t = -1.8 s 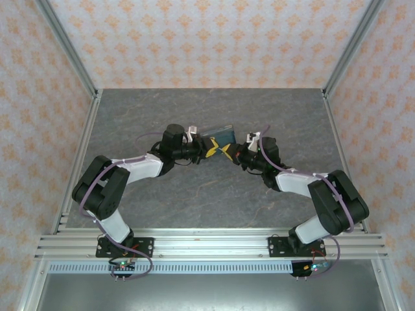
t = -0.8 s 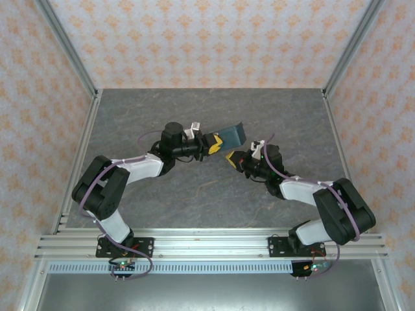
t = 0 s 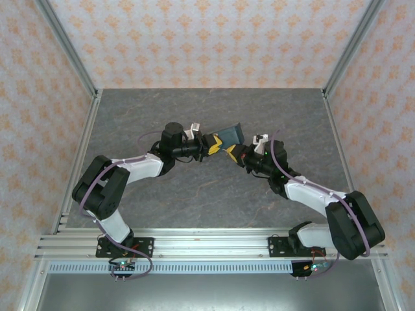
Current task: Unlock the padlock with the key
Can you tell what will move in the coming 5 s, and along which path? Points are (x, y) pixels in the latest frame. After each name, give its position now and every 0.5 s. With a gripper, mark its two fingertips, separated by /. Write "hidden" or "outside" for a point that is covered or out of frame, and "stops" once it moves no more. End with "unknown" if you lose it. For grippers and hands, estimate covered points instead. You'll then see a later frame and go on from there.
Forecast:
blue Starry Night tin box: (226, 137) (225, 137) (224, 137) (223, 136) (221, 135) (218, 133) (217, 132) (214, 129) (211, 125) stops
small blue padlock: (219, 145) (219, 145) (219, 145) (218, 144) (217, 142) (216, 141) stops
small silver key: (225, 150) (225, 147) (224, 146) (224, 145) (222, 144) (220, 142) (219, 142) (217, 140) (218, 137) stops
robot's right gripper: (229, 150)/(229, 150) (228, 147)/(228, 147) (228, 146)/(228, 146) (227, 145)/(227, 145) (225, 144)/(225, 144) (221, 142)/(221, 142) (222, 142)/(222, 142) (218, 139)/(218, 139) (219, 135)/(219, 135) stops

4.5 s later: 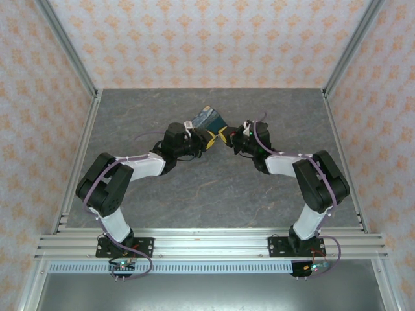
blue Starry Night tin box: (209, 124) (211, 127) (212, 128) (213, 129) (211, 126) (215, 130) (217, 132) (220, 135) (222, 138) stops
small blue padlock: (213, 137) (215, 139) (215, 141) (217, 141) (215, 137) (218, 144) (218, 148) stops
small silver key: (218, 135) (219, 137) (220, 138) (221, 139) (219, 135) (221, 144) (221, 149) (222, 152) hidden hidden hidden
robot's left gripper: (215, 139)/(216, 138) (216, 140)/(217, 139) (217, 141)/(218, 139) (218, 140)/(219, 139) (217, 138)/(218, 137) (217, 142)/(218, 141) (218, 149)/(218, 148) (220, 147)/(221, 146) stops
robot's right gripper: (219, 132)/(219, 132) (221, 134)/(221, 134) (222, 136)/(222, 136) (223, 137)/(223, 137) (219, 134)/(219, 134) (217, 131)/(218, 141) (226, 142)/(229, 155) (227, 149)/(236, 152) (226, 157)/(235, 154) (226, 154)/(233, 151) (226, 152)/(227, 152)

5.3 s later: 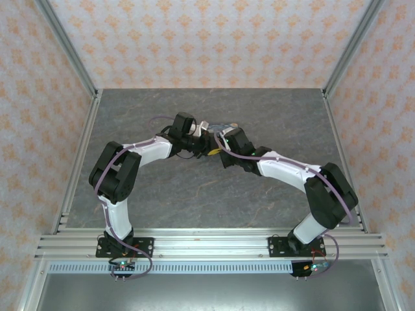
small blue padlock: (219, 150) (220, 154) (219, 157) (222, 159) (222, 155) (222, 155) (221, 154) (221, 153) (224, 154) (228, 156) (230, 156)
robot's left gripper: (221, 149)/(222, 149) (219, 154)/(220, 153) (213, 164)/(220, 160) (203, 153)/(217, 147) (194, 139)/(211, 130) (194, 139)/(211, 130) (195, 140)/(212, 131) (195, 140)/(212, 131) (195, 140)/(212, 131) (191, 139)/(210, 132) (191, 146)/(213, 143)
robot's right gripper: (226, 152)/(226, 152) (233, 154)/(245, 153) (227, 158)/(237, 163) (221, 148)/(231, 154) (221, 143)/(230, 148) (222, 152)/(230, 155) (218, 153)/(226, 155) (219, 155)/(225, 156) (224, 157)/(225, 157) (228, 158)/(229, 158) (229, 159)/(230, 159)

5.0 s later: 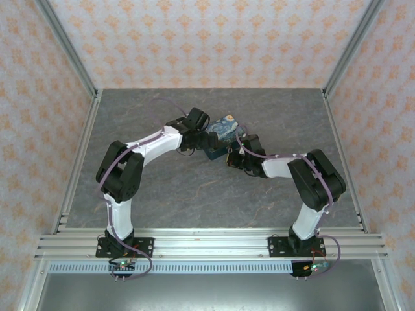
small blue padlock: (230, 156) (230, 155) (230, 155) (231, 155) (231, 152) (232, 148) (235, 145) (237, 142) (244, 160) (248, 172) (248, 173)
small silver key: hidden hidden hidden (229, 160) (228, 157) (228, 153) (230, 150) (232, 148) (240, 165) (243, 175) (243, 176)
robot's left gripper: (191, 145)/(213, 143) (191, 145)/(212, 142) (191, 145)/(212, 143) (192, 145)/(213, 143) (192, 145)/(213, 142) (192, 145)/(213, 142) (193, 145)/(214, 142) (193, 145)/(214, 143) (193, 143)/(214, 142) (186, 134)/(209, 131) (154, 123)/(180, 121)
robot's right gripper: (229, 159)/(230, 159) (229, 158)/(234, 159) (231, 158)/(233, 159) (232, 158)/(232, 158) (231, 155)/(231, 155) (231, 151)/(231, 151) (234, 148)/(234, 148) (236, 144)/(236, 144) (243, 159)/(243, 159) (248, 164)/(256, 177) (272, 122)/(288, 137)

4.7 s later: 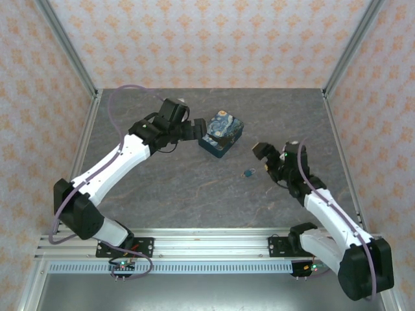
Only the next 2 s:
robot's left gripper: (177, 130)/(201, 127) (140, 122)/(166, 120) (119, 143)/(143, 139) (123, 147)/(146, 145) (127, 145)/(149, 144)
robot's right gripper: (255, 149)/(266, 164) (282, 121)/(301, 135) (301, 135)/(321, 148) (290, 143)/(311, 152) (283, 142)/(304, 149)

